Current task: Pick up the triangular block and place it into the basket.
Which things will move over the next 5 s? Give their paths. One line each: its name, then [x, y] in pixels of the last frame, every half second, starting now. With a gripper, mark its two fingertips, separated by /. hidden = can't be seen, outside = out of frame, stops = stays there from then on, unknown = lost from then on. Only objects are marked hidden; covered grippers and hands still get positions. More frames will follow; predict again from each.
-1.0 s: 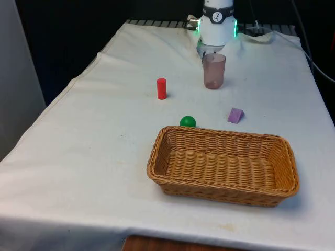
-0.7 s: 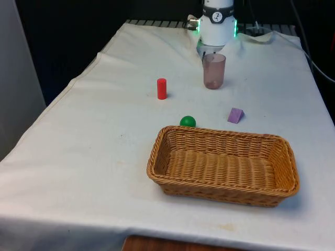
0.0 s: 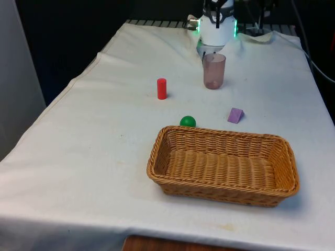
purple triangular block: [236, 116] [236, 116] [236, 116] [236, 116] [236, 116] [236, 116] [236, 116] [238, 116] [238, 113] [238, 99] [235, 90]
black robot gripper: [217, 28]/[260, 29] [227, 44]/[267, 46] [232, 62]/[269, 65] [229, 80]/[265, 85] [224, 92]/[258, 99] [223, 100]/[256, 106] [224, 108]/[253, 113] [231, 113]/[245, 115] [231, 110]/[244, 113] [231, 96]/[245, 98] [228, 87]/[243, 89]

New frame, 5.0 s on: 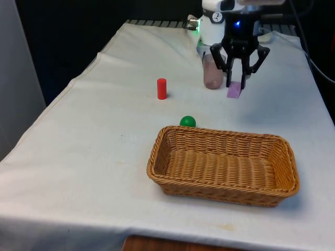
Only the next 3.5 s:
purple triangular block: [234, 89] [224, 98] [217, 113] [214, 133] [212, 156] [217, 167] [219, 170] [219, 170]
black robot gripper: [228, 87]/[242, 89] [217, 95]/[232, 97] [209, 109]/[225, 113] [206, 129]/[223, 133] [205, 151]/[221, 156] [199, 158]/[229, 166] [196, 149]/[238, 159] [199, 136]/[242, 145]

